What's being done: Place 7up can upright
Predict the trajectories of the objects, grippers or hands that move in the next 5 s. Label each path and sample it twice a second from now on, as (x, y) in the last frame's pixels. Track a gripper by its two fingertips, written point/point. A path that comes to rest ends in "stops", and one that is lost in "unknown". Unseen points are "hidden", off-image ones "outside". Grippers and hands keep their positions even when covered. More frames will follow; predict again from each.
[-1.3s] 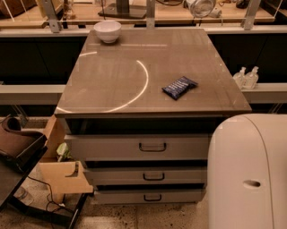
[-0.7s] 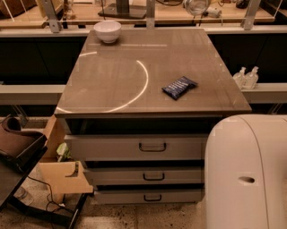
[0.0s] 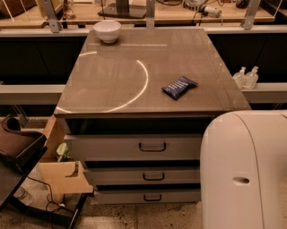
silver 7up can: (194, 0) hidden hidden hidden hidden hidden hidden (183, 2) (189, 9) (192, 13) (195, 22)
robot gripper: outside outside outside outside outside outside outside (196, 7)/(173, 0) (202, 17)/(178, 9) (205, 21)/(181, 13) (207, 32)/(184, 24)

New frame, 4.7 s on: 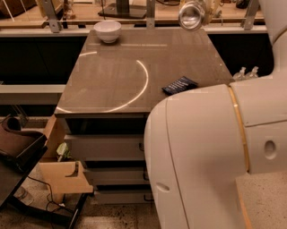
silver 7up can: (194, 14) (196, 27) (198, 39) (200, 51) (202, 57) (202, 60) (202, 60) (203, 60) (202, 59) (199, 57) (197, 52)
robot gripper: (206, 23)/(183, 15) (208, 36)/(185, 28) (209, 49)/(187, 41) (211, 61)/(189, 52) (212, 68)/(191, 58) (213, 72)/(191, 61) (212, 71)/(191, 59) (213, 70)/(191, 57) (212, 68)/(190, 54) (209, 64)/(188, 51) (205, 58)/(187, 48)

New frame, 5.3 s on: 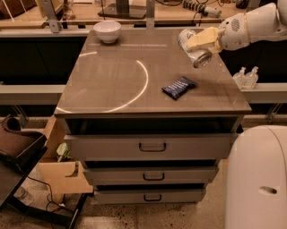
silver 7up can: (195, 48) (194, 48) (191, 47) (185, 47) (175, 50) (170, 53) (169, 56) (172, 56) stops
robot gripper: (203, 54)/(187, 46) (201, 53)/(187, 46) (194, 48)/(184, 45) (185, 45)/(178, 48) (175, 47)/(169, 53) (171, 48)/(166, 60) (170, 50)/(165, 64) (173, 52)/(169, 64) stops

